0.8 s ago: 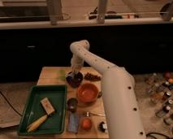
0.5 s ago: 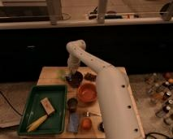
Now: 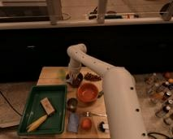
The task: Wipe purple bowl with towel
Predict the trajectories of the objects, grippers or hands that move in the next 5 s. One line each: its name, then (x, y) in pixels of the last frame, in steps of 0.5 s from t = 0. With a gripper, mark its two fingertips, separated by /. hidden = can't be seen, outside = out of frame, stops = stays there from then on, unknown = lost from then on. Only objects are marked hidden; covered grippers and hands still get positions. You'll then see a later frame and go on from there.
small blue-gray towel: (70, 80) (73, 79) (75, 77) (72, 76) (71, 79) (74, 79) (76, 76) (74, 75) stops
robot's right gripper: (72, 80)/(71, 80) (79, 81)/(78, 80) (79, 76)/(79, 76) (74, 76)/(73, 75) (73, 79)/(72, 79) (78, 81)/(77, 80) (80, 76)/(79, 76) (76, 75)/(75, 75) (76, 77)/(75, 77) stops

